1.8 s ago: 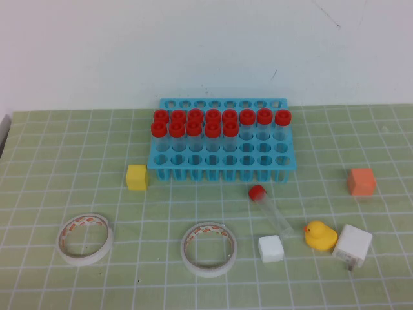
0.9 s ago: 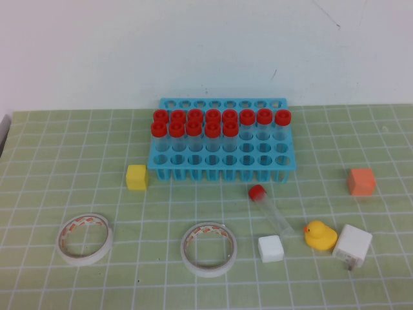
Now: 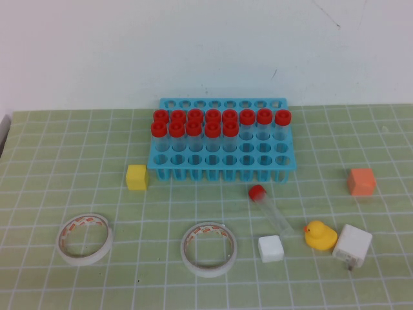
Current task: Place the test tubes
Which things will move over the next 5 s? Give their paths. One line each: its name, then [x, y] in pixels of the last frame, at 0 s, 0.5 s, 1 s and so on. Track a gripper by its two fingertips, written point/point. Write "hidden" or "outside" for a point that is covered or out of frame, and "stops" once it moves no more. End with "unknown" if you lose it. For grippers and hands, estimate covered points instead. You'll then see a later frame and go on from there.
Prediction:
clear test tube with red cap: [271, 210] [271, 210] [271, 210] [271, 210] [271, 210] [271, 210] [271, 210] [273, 194] [278, 155] [282, 116] [278, 96]
right gripper: outside outside outside outside [306, 208]/[303, 196] [287, 209]/[293, 199] [268, 215]/[284, 207] [272, 209]/[286, 200] [278, 177]/[292, 165] [284, 145]/[298, 131] [279, 129]/[295, 112]

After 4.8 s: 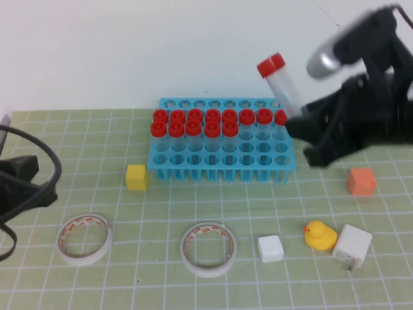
clear test tube with red cap: [285, 93] [267, 99] [249, 106] [231, 112] [215, 124] [203, 130] [208, 118] [205, 127] [206, 132] [207, 108] [216, 99]
left gripper: [31, 157]/[37, 161] [82, 136]/[102, 145] [132, 115]/[167, 129] [183, 94]/[232, 113] [178, 99]/[231, 112] [172, 98]/[227, 105] [168, 75]/[217, 83] [168, 74]/[215, 82] [182, 78]/[216, 87] [185, 51]/[221, 65] [197, 46]/[230, 60]
right gripper: [288, 126]/[302, 110] [266, 133]/[284, 115] [245, 140]/[265, 121] [223, 147]/[247, 127] [215, 158]/[235, 136] [208, 165]/[225, 141] [206, 154]/[222, 129] [203, 163]/[221, 139] [210, 179]/[225, 156] [241, 217]/[251, 195] [300, 250]/[306, 234]

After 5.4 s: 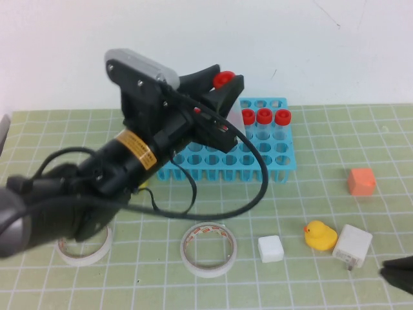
clear test tube with red cap: [232, 108] [249, 107] [245, 107] [243, 118] [250, 118] [249, 126] [248, 134] [247, 142] stops
left gripper: [217, 68]/[242, 79] [245, 67]/[264, 83] [241, 68]/[259, 83] [237, 85]/[254, 97] [249, 85]/[265, 98] [248, 92]/[265, 107] [246, 99]/[265, 117] [245, 106]/[266, 127] [223, 34]/[229, 39] outside [54, 81]/[62, 87]

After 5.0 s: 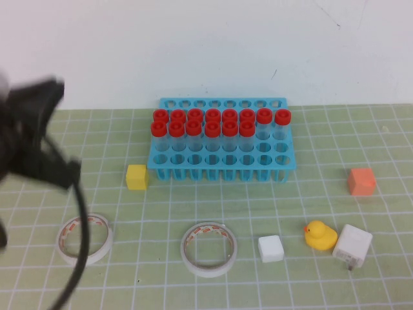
left gripper: [54, 81]/[62, 87] [144, 236]/[150, 247] [152, 254]/[158, 266] outside outside outside outside outside outside outside outside

